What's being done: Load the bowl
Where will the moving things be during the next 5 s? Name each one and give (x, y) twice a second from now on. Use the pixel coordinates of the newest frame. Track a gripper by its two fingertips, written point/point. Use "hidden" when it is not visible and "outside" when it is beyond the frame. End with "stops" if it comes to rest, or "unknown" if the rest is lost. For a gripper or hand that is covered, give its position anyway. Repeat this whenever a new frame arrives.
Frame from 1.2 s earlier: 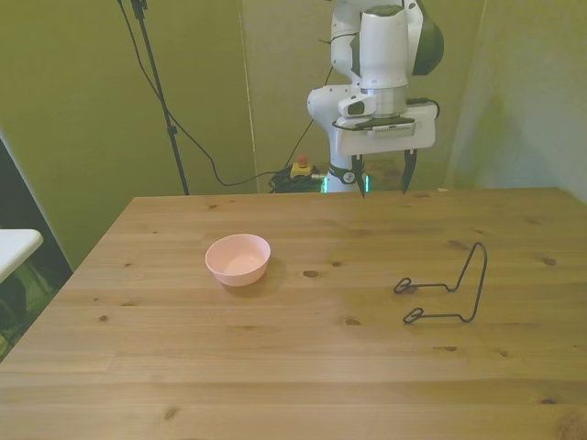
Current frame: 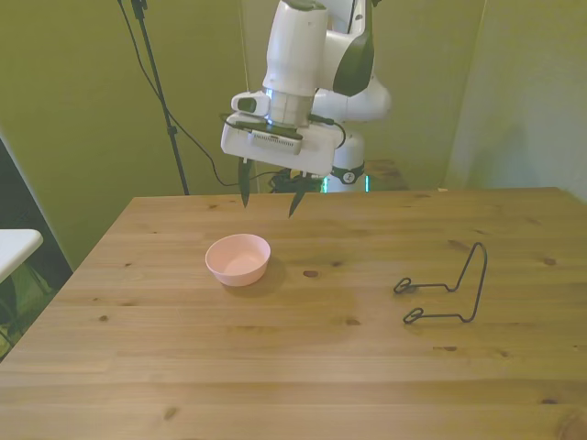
pink bowl: (238, 259) (238, 259) (238, 259) (235, 259) (229, 258) (238, 243) (337, 245) (386, 254) (422, 259) (434, 266) (440, 273)
gripper: (248, 206)/(288, 216) (246, 241)/(283, 252) (239, 248)/(276, 259) (246, 257)/(268, 264) (254, 262)/(261, 265) (263, 255)/(263, 255) (329, 219)/(329, 219) (408, 239)/(408, 239) (452, 239)/(452, 239) (467, 244)/(467, 244) (465, 252)/(465, 252)

